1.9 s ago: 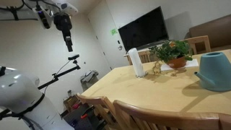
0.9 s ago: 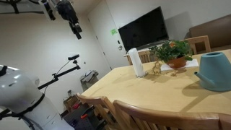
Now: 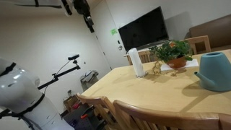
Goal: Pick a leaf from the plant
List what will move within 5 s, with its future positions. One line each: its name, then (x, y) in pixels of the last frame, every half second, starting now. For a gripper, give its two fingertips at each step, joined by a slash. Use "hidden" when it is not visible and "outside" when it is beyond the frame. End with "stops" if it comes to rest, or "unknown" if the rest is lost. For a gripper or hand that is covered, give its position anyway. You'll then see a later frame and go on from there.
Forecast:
gripper: (93, 25)/(93, 32) (93, 25)/(94, 32) (94, 26)/(94, 32) (104, 24)/(105, 29) (115, 25)/(115, 30) (122, 28)/(121, 34) (122, 28)/(121, 34) (126, 36)/(124, 41) (131, 45)/(130, 49) (134, 45)/(133, 50) (137, 47)/(135, 51)

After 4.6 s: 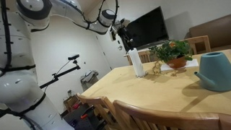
gripper: (134, 45)/(133, 50) (138, 49)/(136, 52) (139, 56)/(138, 58) (142, 58)/(141, 60) (142, 58)/(141, 60) (142, 60)/(141, 62) (143, 61)/(142, 63) (149, 58)/(148, 60) (152, 60)/(151, 61) (153, 59)/(151, 62) (151, 62)/(149, 65)

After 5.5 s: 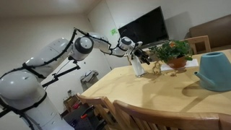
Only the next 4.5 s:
white paper towel roll on wire holder: (136, 63) (136, 63) (136, 63) (136, 63) (135, 63) (134, 64) (131, 64) (127, 69) stops
small dried leaf: (153, 64) (153, 64) (153, 64) (153, 64) (153, 65) (150, 68) (149, 70) (150, 69) (151, 69) (151, 71)
gripper: (152, 61)/(149, 64) (153, 61)/(151, 64) (154, 62)/(153, 64) (154, 63)/(153, 63) (152, 64)/(152, 64) (149, 67)/(149, 67) (148, 69)/(148, 69) (150, 68)/(150, 69) (150, 66)/(148, 69) (150, 65)/(146, 67)

